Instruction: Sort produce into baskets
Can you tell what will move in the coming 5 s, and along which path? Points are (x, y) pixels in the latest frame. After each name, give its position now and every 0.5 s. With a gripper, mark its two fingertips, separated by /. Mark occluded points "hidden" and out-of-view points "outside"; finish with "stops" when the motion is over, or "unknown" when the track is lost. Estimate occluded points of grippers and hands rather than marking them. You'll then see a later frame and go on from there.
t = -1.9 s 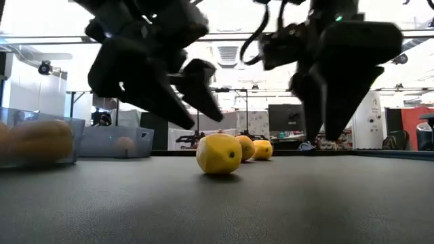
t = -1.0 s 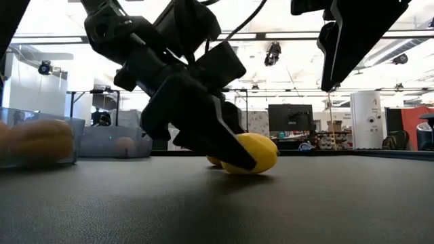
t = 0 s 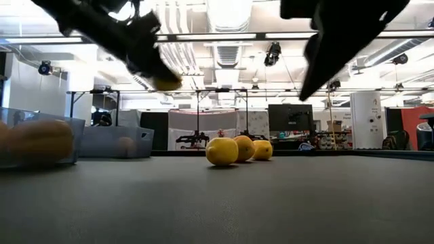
yellow lemon: (166, 80) (141, 109) (116, 137) (106, 148) stops
yellow lemon: (222, 151) (222, 151) (222, 151) (222, 151) (222, 151) (221, 151) (221, 151) (193, 127) (144, 98) (117, 104) (108, 124)
left gripper: (178, 81)/(170, 76) (150, 104)/(152, 100) (122, 128)/(134, 125) (141, 115)/(152, 110) (179, 104)/(186, 92) (200, 123)/(210, 110) (215, 148)/(230, 141) (192, 133)/(208, 131) (141, 102)/(154, 104) (110, 108)/(123, 112) (100, 128)/(117, 130)
right gripper: (303, 98)/(301, 100) (278, 93)/(276, 91) (253, 88)/(250, 83) (244, 87)/(241, 82) (254, 92)/(251, 88) (260, 95)/(257, 91) (260, 95)/(257, 92) (260, 96)/(257, 93) (258, 99)/(255, 96) stops

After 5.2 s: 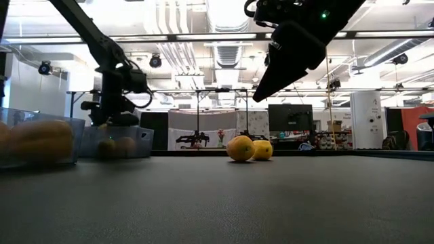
orange: (241, 148) (241, 148) (241, 148) (241, 148) (240, 148) (236, 146) (181, 122) (154, 122) (135, 130) (117, 137) (112, 140)
left gripper: (98, 134)/(117, 136) (108, 120)/(123, 124) (160, 112)/(171, 112) (210, 111)/(217, 109) (229, 143)/(238, 138) (235, 156)/(240, 149) (184, 132)/(188, 128) (157, 124)/(164, 121) (141, 120)/(151, 119) (124, 117)/(138, 117) (189, 107)/(194, 97)
right gripper: (257, 101)/(254, 98) (281, 117)/(277, 114) (298, 113)/(294, 111) (315, 110)/(312, 108) (317, 105)/(313, 103) (313, 98)/(310, 96) (307, 87)/(304, 84) (304, 84)/(301, 82) stops

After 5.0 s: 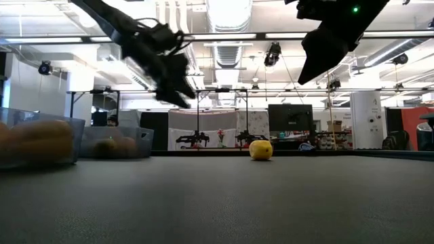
yellow lemon: (261, 150) (261, 150) (261, 150) (262, 150) (262, 150) (261, 150) (259, 150) (258, 150) hidden hidden (89, 100)
left gripper: (189, 107)/(194, 97) (238, 115)/(248, 105) (242, 128)/(263, 125) (245, 135)/(267, 131) (249, 142)/(271, 138) (250, 148)/(271, 145) (249, 154)/(268, 152) (238, 142)/(253, 139) (201, 117)/(211, 112) (146, 112)/(157, 109) (92, 107)/(102, 106)
right gripper: (301, 85)/(298, 82) (301, 85)/(298, 82) (304, 89)/(302, 86) (311, 89)/(308, 86) (317, 90)/(315, 87) (323, 90)/(320, 86) (327, 89)/(324, 85) (325, 88)/(322, 85) (318, 90)/(315, 87) (318, 95)/(316, 93) (319, 101)/(317, 98)

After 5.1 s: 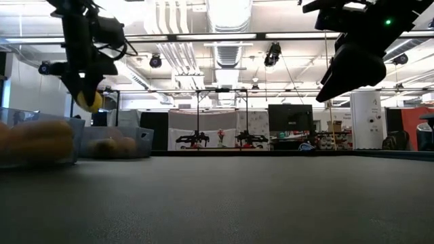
orange: (112, 140) (116, 143) (119, 146) stops
yellow lemon: (89, 100) (115, 123) (130, 140) (136, 148) stops
left gripper: (81, 106)/(91, 106) (107, 125)/(118, 125) (117, 129)/(131, 128) (129, 109)/(141, 103) (136, 68)/(146, 70) (111, 39)/(131, 57) (94, 25)/(118, 40) (83, 27)/(110, 42) (82, 35)/(108, 50) (84, 39)/(110, 54) (104, 59)/(118, 74)
right gripper: (319, 102)/(317, 99) (319, 102)/(317, 99) (319, 102)/(316, 99) (300, 97)/(299, 94) (263, 67)/(266, 60) (272, 28)/(278, 22) (321, 28)/(325, 30) (341, 38)/(345, 40) (347, 54)/(350, 55) (350, 79)/(353, 80) (350, 79)/(353, 80)

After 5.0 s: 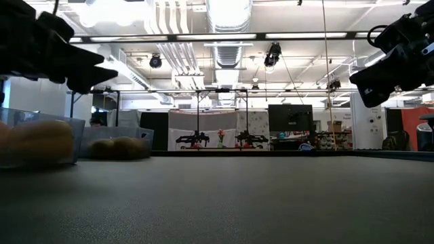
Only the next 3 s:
left gripper: (104, 59)/(118, 74) (105, 65)/(119, 80) (106, 68)/(119, 83) stops

